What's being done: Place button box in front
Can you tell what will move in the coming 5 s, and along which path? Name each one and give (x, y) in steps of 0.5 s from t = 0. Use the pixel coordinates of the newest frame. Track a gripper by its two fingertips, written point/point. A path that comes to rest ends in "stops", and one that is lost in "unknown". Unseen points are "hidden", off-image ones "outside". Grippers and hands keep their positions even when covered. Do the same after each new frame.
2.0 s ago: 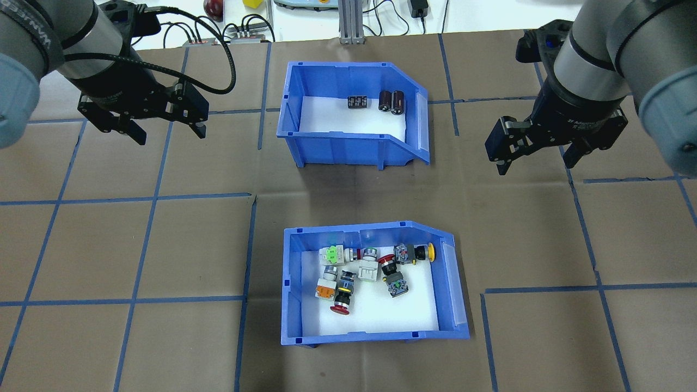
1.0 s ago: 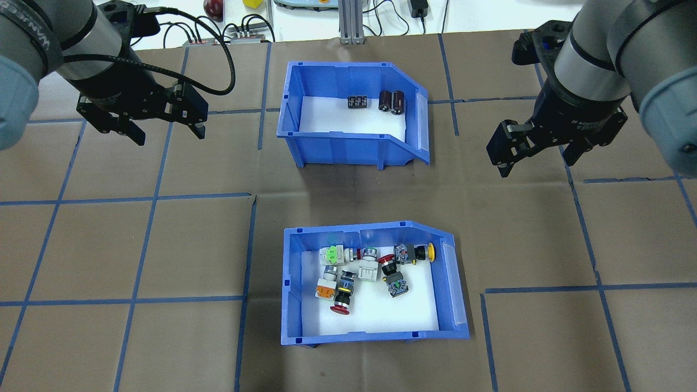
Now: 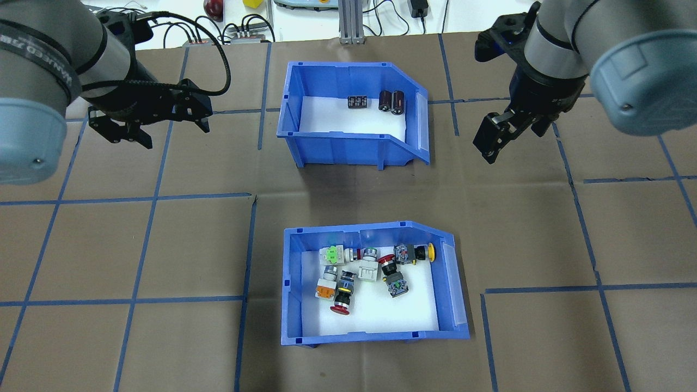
blue bin with push buttons: (374, 283) (374, 283) (374, 283) (374, 283) (374, 283) (374, 283) (374, 283) (375, 273) (367, 254) (338, 200) (323, 154)
blue bin with black capacitors: (354, 114) (354, 114) (354, 114) (354, 114) (354, 114) (354, 114) (354, 114) (366, 106) (419, 84) (493, 86) (557, 117)
robot's left gripper: (152, 143)/(205, 128) (167, 216)/(211, 181) (237, 300)/(260, 247) (307, 368)/(306, 307) (344, 373)/(338, 316) (354, 368)/(350, 319) (347, 340)/(346, 334) (363, 333)/(363, 333) (353, 308)/(353, 308) (320, 253)/(320, 253) (307, 196)/(307, 196)
robot's right gripper: (489, 157)/(535, 133) (444, 139)/(467, 102) (383, 148)/(396, 108) (339, 153)/(345, 113) (331, 158)/(335, 120) (329, 160)/(332, 129) (333, 148)/(333, 145) (345, 122)/(345, 120) (414, 88)/(414, 87) (497, 82)/(497, 81) (572, 118)/(572, 118)

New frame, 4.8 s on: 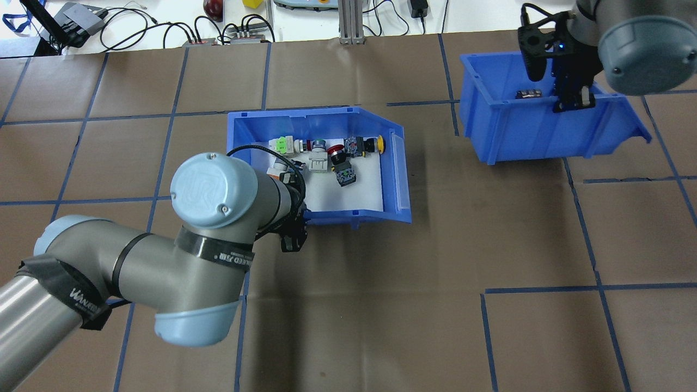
blue bin with push buttons: (318, 167) (331, 133) (361, 120) (367, 122) (369, 115) (369, 111) (366, 118) stops
blue bin with black capacitors: (549, 107) (570, 135) (579, 145) (579, 145) (579, 146) (579, 146) (577, 156) (574, 173) (559, 199) (525, 223) (482, 235)
robot's left gripper: (306, 218)/(306, 218) (319, 170)/(319, 170) (348, 156)/(348, 156) (356, 157)/(356, 157) (357, 153)/(357, 153) (359, 159)/(357, 135) (348, 170)/(347, 132) (305, 183)/(315, 142) (216, 183)/(258, 146) (163, 146)/(224, 137) (159, 146)/(218, 147)
robot's right gripper: (555, 105)/(555, 104) (582, 139)/(582, 138) (591, 151)/(590, 150) (591, 152)/(591, 151) (591, 152)/(591, 151) (590, 152)/(590, 151) (589, 156)/(589, 155) (587, 182)/(586, 181) (576, 212)/(576, 210) (528, 242)/(528, 240) (476, 258)/(476, 256)

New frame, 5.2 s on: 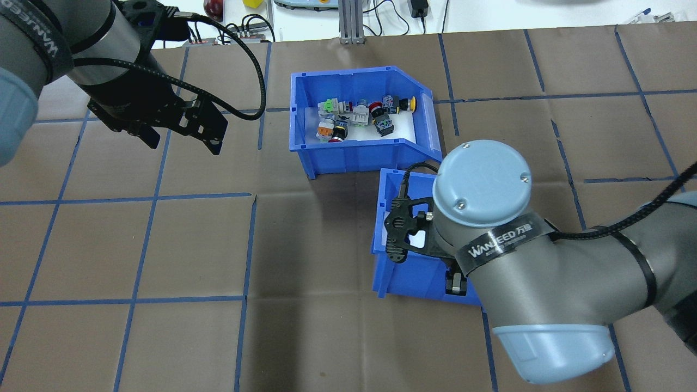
blue bin with black capacitors: (462, 240) (424, 242) (406, 230) (399, 227) (399, 231) (400, 243) stops
robot's left gripper: (158, 142)/(216, 149) (162, 145)/(217, 154) (168, 157)/(223, 161) (172, 152)/(226, 156) (160, 162)/(214, 164) (144, 156)/(200, 159) (154, 156)/(210, 158) (158, 157)/(213, 158) stops
robot's right gripper: (453, 263)/(453, 261) (408, 267)/(408, 265) (393, 260)/(393, 258) (388, 257)/(387, 253) (388, 266)/(388, 256) (388, 310)/(387, 258) (384, 302)/(384, 249) (408, 270)/(415, 214) (453, 209)/(484, 163) (484, 170)/(539, 152) (491, 157)/(554, 155)

